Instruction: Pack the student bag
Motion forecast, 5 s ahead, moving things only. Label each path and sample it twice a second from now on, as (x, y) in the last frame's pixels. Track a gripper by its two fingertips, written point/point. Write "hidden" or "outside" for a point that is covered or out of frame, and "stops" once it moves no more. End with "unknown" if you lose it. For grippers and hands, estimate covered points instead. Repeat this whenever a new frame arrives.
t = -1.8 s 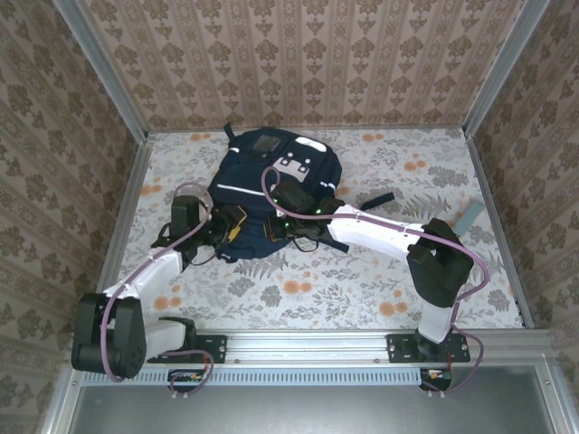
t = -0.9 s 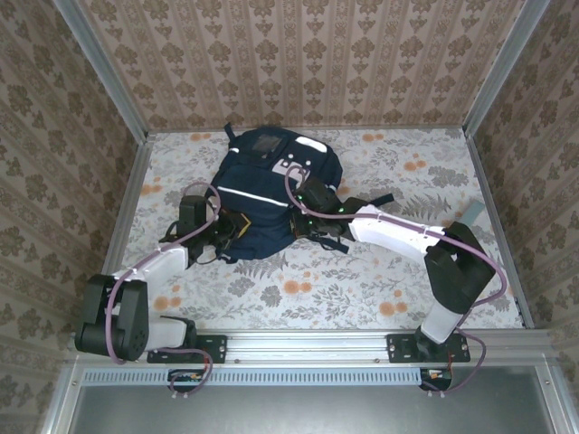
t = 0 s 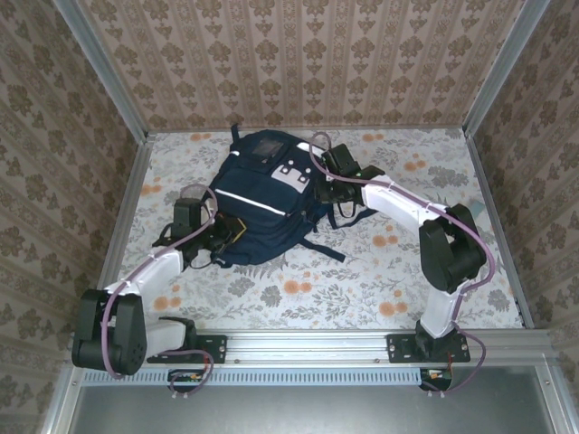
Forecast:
navy blue backpack: (270, 194) (270, 194) (270, 194) (270, 194) (270, 194) (270, 194) (274, 193) (282, 190) (284, 190) stops
left gripper: (245, 226)/(242, 230) (233, 218)/(223, 234) (232, 214)/(221, 231) (239, 214)/(227, 231) (240, 214)/(228, 231) (239, 214)/(227, 231) (240, 211)/(229, 225) (260, 209)/(250, 217) (291, 211)/(282, 216) (298, 206)/(290, 211) (293, 202)/(284, 209)
right gripper: (317, 193)/(319, 195) (282, 220)/(291, 222) (271, 215)/(281, 217) (274, 228)/(285, 227) (278, 230)/(288, 229) (283, 227)/(290, 228) (302, 216)/(305, 218) (322, 202)/(325, 204) (322, 209)/(326, 211) (316, 220)/(323, 222) (308, 224)/(318, 226)

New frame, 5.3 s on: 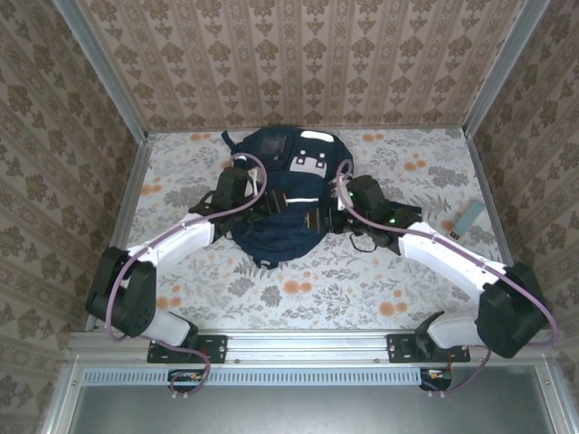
left gripper: (285, 199)/(276, 208) (307, 228)/(298, 231) (313, 229)/(302, 232) (309, 227)/(300, 231) (288, 226)/(282, 230) (280, 222)/(274, 227) (279, 220)/(271, 226) (272, 218)/(264, 224) (271, 217)/(263, 222) (279, 219)/(271, 223) (285, 217)/(277, 222)
right gripper: (308, 220)/(318, 222) (330, 203)/(338, 212) (326, 205)/(335, 212) (321, 200)/(330, 210) (314, 206)/(320, 211) (318, 196)/(322, 200) (321, 189)/(327, 196) (307, 202)/(321, 218) (301, 194)/(312, 211) (303, 191)/(310, 201) (305, 189)/(308, 193)

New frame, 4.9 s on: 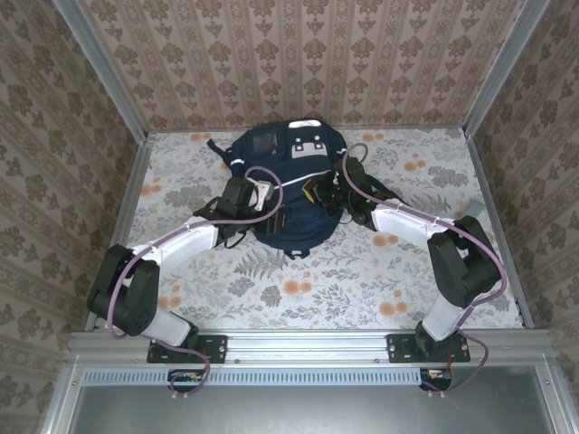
navy blue backpack: (289, 182) (289, 181) (289, 181) (290, 182) (294, 184) (297, 185) (289, 187) (274, 191) stops
left gripper: (284, 220)/(276, 224) (285, 214)/(278, 219) (285, 213)/(280, 216) (286, 210)/(283, 213) (274, 212)/(271, 215) (255, 209)/(252, 211) (249, 205)/(246, 208) (236, 210)/(231, 215) (238, 205)/(230, 212) (241, 204)/(231, 211) (242, 203)/(232, 211)
right gripper: (305, 189)/(308, 193) (305, 187)/(308, 192) (305, 186)/(309, 191) (306, 187)/(310, 191) (308, 191)/(312, 195) (310, 194)/(313, 198) (304, 194)/(312, 203) (322, 190)/(335, 204) (398, 193)/(413, 207) (438, 202)/(458, 218) (448, 208)/(465, 220)

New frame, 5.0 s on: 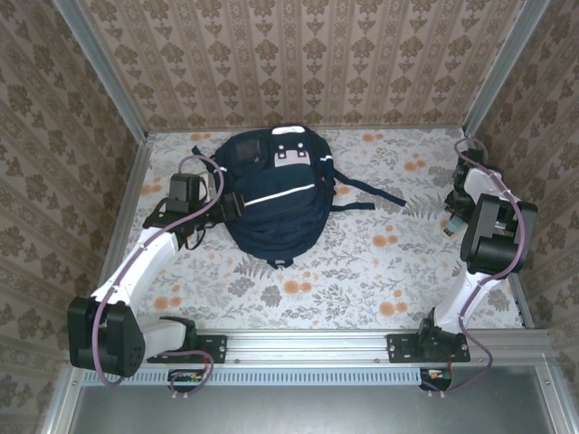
navy blue backpack: (275, 191) (275, 191) (275, 191) (275, 191) (275, 191) (275, 191) (275, 191) (275, 191) (278, 192) (289, 199) (302, 198)
light blue pencil case: (460, 218) (402, 227) (381, 235) (380, 235) (383, 230) (383, 228) (379, 230) (371, 224) (354, 217) (325, 208) (323, 198)
left gripper: (242, 203)/(233, 211) (244, 203)/(234, 211) (246, 203)/(235, 211) (267, 212)/(256, 218) (286, 221)/(277, 221) (287, 220)/(280, 217) (279, 216)/(274, 212) (271, 220)/(268, 217) (279, 209)/(276, 207) (295, 196)/(292, 193) (311, 190)/(308, 188)
right gripper: (449, 208)/(465, 221) (389, 220)/(411, 230) (364, 220)/(397, 229) (368, 224)/(396, 231) (374, 219)/(393, 228) (376, 217)/(391, 227) (374, 218)/(388, 228) (369, 212)/(382, 223) (358, 208)/(369, 220) (332, 202)/(342, 214) (329, 196)/(337, 207)

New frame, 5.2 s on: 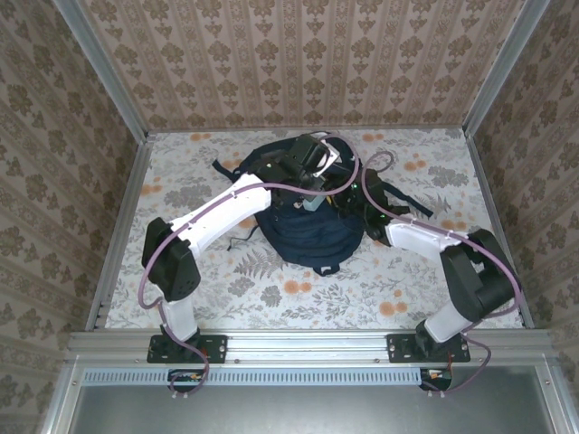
navy blue backpack: (308, 197) (314, 201) (318, 203) (313, 199) (313, 198) (313, 198) (316, 194) (316, 190) (315, 188) (314, 187) (311, 191)
light blue pencil case: (323, 193) (323, 200) (321, 204) (314, 201) (313, 200) hidden hidden hidden hidden hidden hidden
left gripper: (318, 187)/(315, 185) (318, 192)/(315, 190) (317, 196)/(314, 193) (314, 193)/(311, 191) (307, 190)/(298, 192) (285, 201)/(274, 205) (278, 212)/(267, 216) (290, 225)/(280, 226) (290, 226)/(282, 225) (287, 223)/(282, 223) (290, 229)/(288, 229)
right gripper: (327, 193)/(336, 204) (330, 198)/(339, 211) (331, 199)/(340, 216) (325, 193)/(334, 208) (343, 205)/(354, 222) (350, 218)/(364, 233) (361, 211)/(369, 219) (368, 201)/(372, 205) (367, 199)/(371, 203) (366, 199)/(370, 203) (365, 204)/(369, 208)

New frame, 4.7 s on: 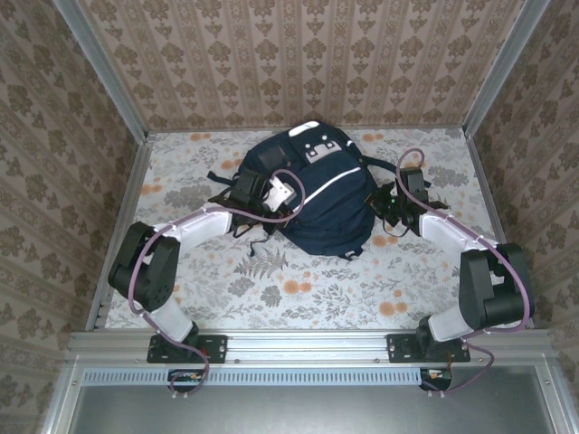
navy blue backpack: (314, 187) (308, 193) (307, 196) (307, 196) (307, 196) (307, 196) (307, 196) (306, 195) (305, 194) (292, 198) (284, 202)
left gripper: (286, 223)/(283, 223) (293, 232)/(290, 233) (312, 241)/(309, 240) (298, 221)/(286, 224) (281, 207)/(271, 214) (282, 209)/(273, 217) (278, 213)/(273, 221) (274, 205)/(270, 212) (270, 197)/(266, 202) (247, 193)/(240, 203) (236, 198)/(228, 210)
right gripper: (366, 200)/(370, 203) (365, 207)/(368, 211) (365, 211)/(369, 215) (356, 221)/(365, 231) (303, 243)/(314, 244) (305, 248)/(315, 248) (307, 248)/(314, 247) (305, 239)/(312, 242) (302, 230)/(311, 236) (272, 227)/(282, 232) (254, 228)/(264, 232)

